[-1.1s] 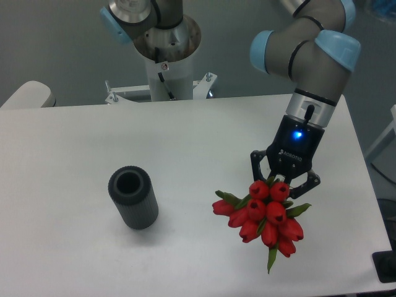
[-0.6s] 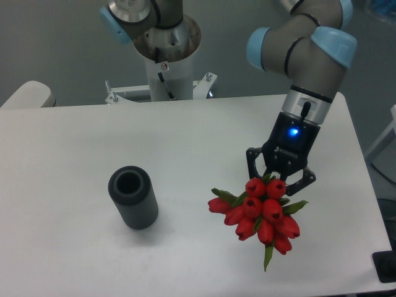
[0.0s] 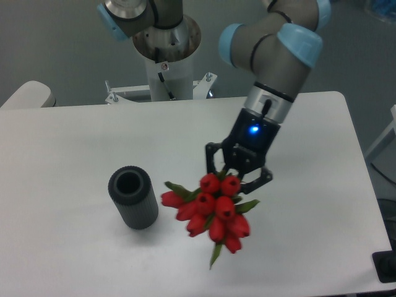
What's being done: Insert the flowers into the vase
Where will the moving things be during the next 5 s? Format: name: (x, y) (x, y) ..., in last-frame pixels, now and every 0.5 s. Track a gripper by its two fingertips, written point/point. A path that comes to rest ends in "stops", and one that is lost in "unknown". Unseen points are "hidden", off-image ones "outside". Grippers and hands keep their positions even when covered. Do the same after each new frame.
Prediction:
red tulip bouquet: (212, 210) (161, 206) (131, 176) (101, 159) (83, 152) (73, 154) (77, 161) (81, 170) (91, 174) (104, 176) (112, 180)
gripper: (225, 206)/(213, 200) (181, 206)/(169, 199) (146, 191)/(136, 181) (119, 178)/(108, 167) (96, 175)/(87, 163) (89, 173)/(81, 162) (92, 178)/(85, 167) (97, 184)/(91, 174) (100, 190)/(93, 178) (111, 195)/(96, 170) (123, 196)/(103, 165)

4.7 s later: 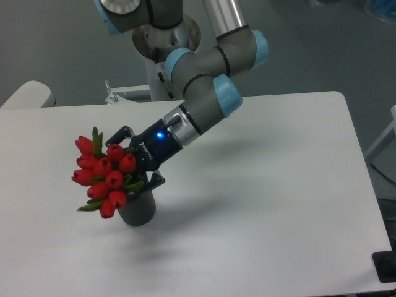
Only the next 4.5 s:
red tulip bouquet: (108, 178) (116, 181) stops
gripper: (114, 196)/(98, 170) (130, 195)/(108, 163) (148, 195)/(124, 164) (169, 187)/(143, 160) (217, 180)/(186, 158) (265, 176)/(231, 158) (305, 172)/(268, 158) (327, 161)/(292, 147) (336, 154)/(305, 131) (337, 158)/(307, 132)

